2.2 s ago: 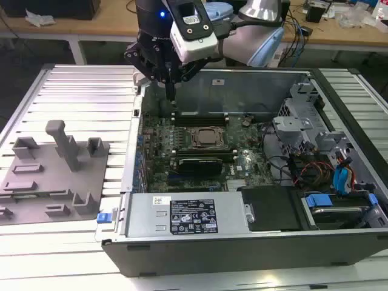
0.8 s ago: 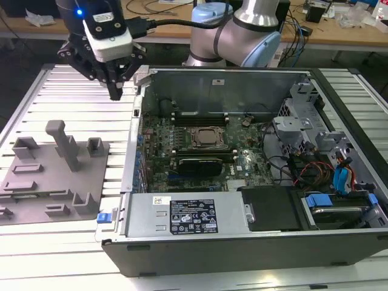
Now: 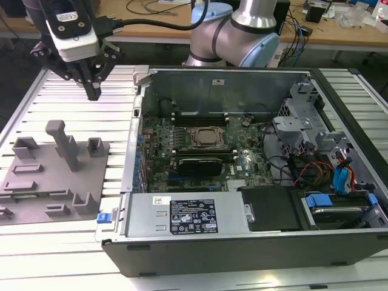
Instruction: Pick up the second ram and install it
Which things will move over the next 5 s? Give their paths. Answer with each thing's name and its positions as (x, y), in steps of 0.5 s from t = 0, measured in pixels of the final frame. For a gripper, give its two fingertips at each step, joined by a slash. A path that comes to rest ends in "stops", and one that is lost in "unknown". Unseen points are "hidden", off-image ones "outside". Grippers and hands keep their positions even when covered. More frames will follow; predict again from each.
gripper: (96, 97)/(96, 97) (82, 97)/(82, 97) (60, 97)/(59, 96) (42, 99)/(41, 99) (30, 106)/(30, 106) (17, 115)/(17, 115) (12, 117)/(12, 117) stops

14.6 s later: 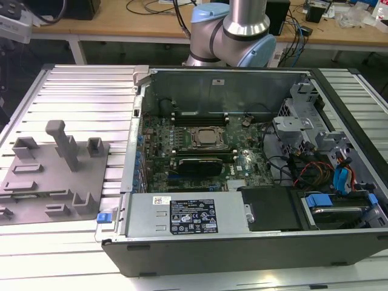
gripper: (4, 122)/(4, 122) (4, 122)/(4, 122) (7, 119)/(1, 126) (8, 120)/(1, 129) (11, 125)/(4, 135) (13, 131)/(6, 140) (14, 136)/(7, 146) (15, 141)/(8, 150) (16, 146)/(11, 155) (18, 150)/(12, 159) (20, 157)/(15, 167)

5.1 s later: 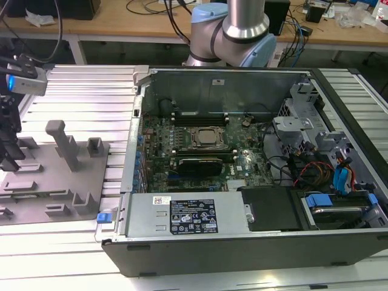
gripper: (21, 159)/(16, 168) (26, 166)/(21, 175) (30, 172)/(26, 181) (33, 176)/(29, 185) (33, 179)/(29, 188) (30, 182)/(26, 191) (32, 187)/(29, 196) (34, 190)/(31, 199) (34, 191)/(31, 199) (34, 191)/(31, 199) (33, 194)/(32, 196)

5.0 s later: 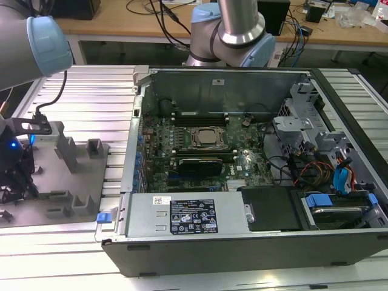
green RAM stick: (33, 196) (33, 196) (31, 195) (28, 192) (27, 190) (26, 187) (23, 182) (20, 176) (18, 171) (14, 166) (9, 158)
gripper: (33, 194)/(32, 196) (33, 194)/(32, 196) (31, 192)/(31, 193) (27, 188)/(27, 189) (26, 187)/(26, 188) (23, 182)/(23, 183) (21, 179)/(20, 180) (17, 174)/(16, 175) (12, 168)/(11, 169) (7, 163)/(7, 164) outside

